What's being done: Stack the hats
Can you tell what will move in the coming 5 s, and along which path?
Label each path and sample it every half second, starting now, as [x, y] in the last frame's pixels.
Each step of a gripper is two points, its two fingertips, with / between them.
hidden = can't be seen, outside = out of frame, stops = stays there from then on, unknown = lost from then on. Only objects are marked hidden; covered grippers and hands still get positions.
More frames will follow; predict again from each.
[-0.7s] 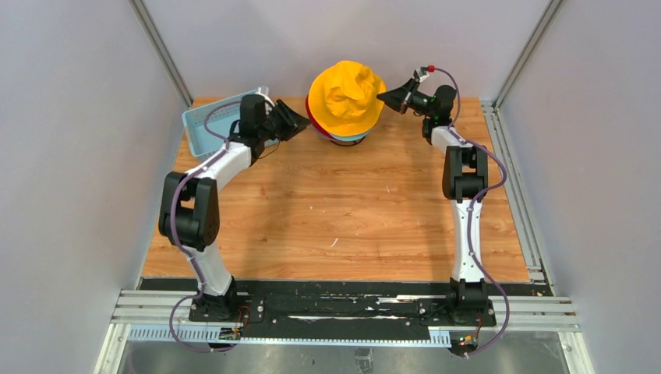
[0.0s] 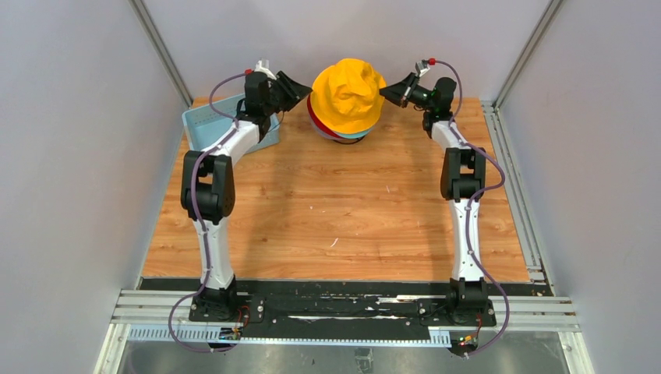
yellow bucket hat: [348, 96] [348, 96] [348, 96] [348, 96] [346, 95] [345, 98] [345, 109] [351, 119] [355, 124] stops
light blue hat: [346, 106] [346, 106] [346, 106] [346, 106] [344, 107] [344, 109] [345, 118] [349, 125] [352, 129] stops
red hat: [341, 110] [341, 110] [341, 110] [341, 110] [340, 110] [340, 113] [341, 125] [346, 134] [349, 140] stops
grey hat: [341, 114] [341, 114] [341, 114] [341, 114] [340, 114] [340, 118] [341, 130] [345, 140] [348, 146] stops
robot's left gripper: [305, 94]/[310, 89] [310, 82]/[315, 77] [314, 85]/[319, 81] [316, 81]/[316, 81] [313, 87]/[313, 87] [313, 95]/[313, 95] [315, 111]/[315, 111] [322, 134]/[322, 134] [323, 137]/[323, 137] [325, 140]/[325, 140] [327, 181]/[329, 180]
robot's right gripper: [378, 92]/[378, 92] [377, 92]/[377, 92] [377, 92]/[377, 92] [377, 93]/[377, 93] [375, 94]/[375, 94] [374, 94]/[374, 94] [373, 102]/[373, 102] [373, 108]/[373, 108] [372, 107]/[372, 108] [372, 107]/[372, 107] [374, 101]/[375, 105]

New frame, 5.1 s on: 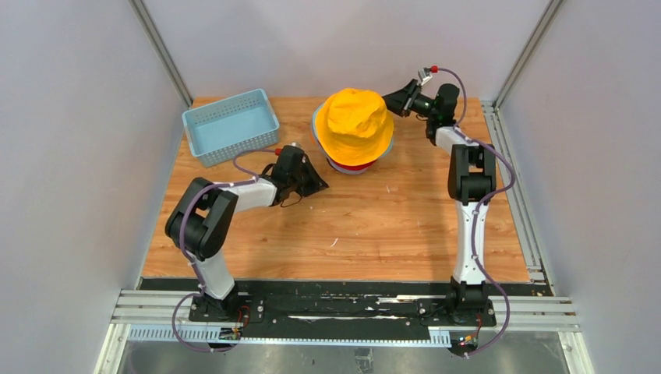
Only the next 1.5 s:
robot's left gripper: [324, 186]/[327, 184] [296, 144]/[319, 134] [273, 103]/[301, 93] [263, 100]/[292, 91]
robot's right gripper: [380, 99]/[381, 102] [419, 83]/[425, 91] [433, 103]/[452, 111] [448, 109]/[471, 118]

